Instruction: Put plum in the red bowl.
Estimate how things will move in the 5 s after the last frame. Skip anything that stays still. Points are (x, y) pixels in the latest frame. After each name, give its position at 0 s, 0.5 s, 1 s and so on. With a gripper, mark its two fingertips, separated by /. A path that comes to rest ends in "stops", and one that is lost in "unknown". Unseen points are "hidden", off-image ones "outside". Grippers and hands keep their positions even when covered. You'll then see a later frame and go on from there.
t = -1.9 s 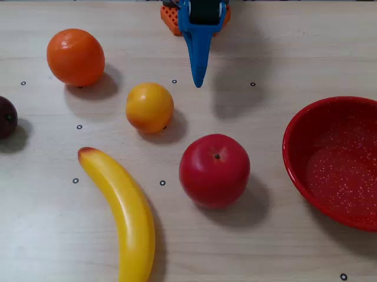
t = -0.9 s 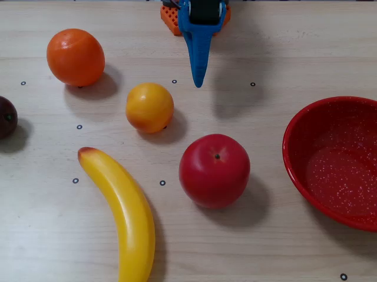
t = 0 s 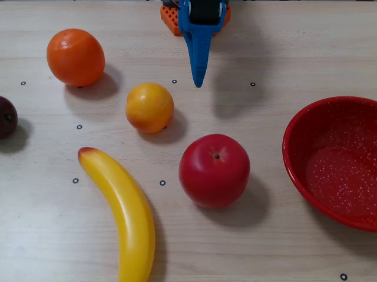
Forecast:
blue gripper: (199, 83)/(199, 87) (199, 83)/(199, 87) (193, 86)/(193, 90) (174, 77)/(174, 81) (145, 60)/(144, 63) (97, 56)/(94, 58) (48, 56)/(42, 57) (18, 62)/(13, 64) (1, 61)/(0, 65) (4, 59)/(0, 72) (3, 63)/(0, 81)

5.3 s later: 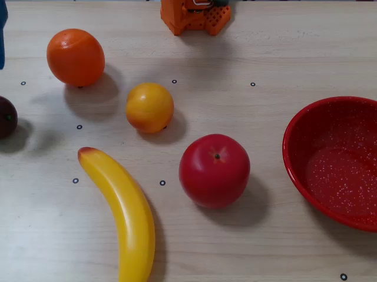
blue gripper: (1, 68)/(0, 87) (2, 78)/(0, 97) (2, 88)/(0, 108) (3, 95)/(0, 119) (4, 102)/(0, 130) (4, 106)/(0, 137) stops

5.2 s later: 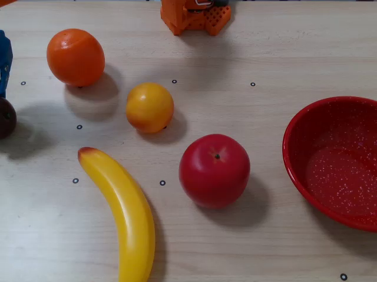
dark purple plum: (0, 118) (4, 113) (15, 86) (81, 61) (230, 39) (328, 34) (349, 77) (344, 125) (342, 151) (343, 161) (345, 167)
blue gripper: (2, 107)/(0, 139) (9, 103)/(1, 134) (21, 80)/(16, 110) (79, 57)/(93, 82) (206, 34)/(263, 48) (296, 33)/(359, 41) (320, 74)/(376, 87) (317, 117)/(376, 137) (315, 139)/(375, 162) (317, 138)/(369, 156) (319, 126)/(350, 135)

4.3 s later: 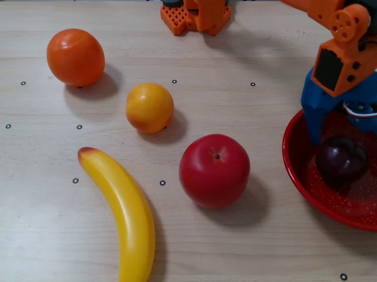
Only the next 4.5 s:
dark purple plum: (342, 159) (344, 165) (347, 170) (347, 171) (346, 169) (345, 167) stops
blue gripper: (316, 143)/(376, 165) (318, 131)/(357, 144) (321, 118)/(338, 122) (291, 98)/(298, 99) (240, 74)/(244, 74) (197, 57)/(200, 57) (193, 71)/(194, 72) (193, 83)/(193, 85) stops

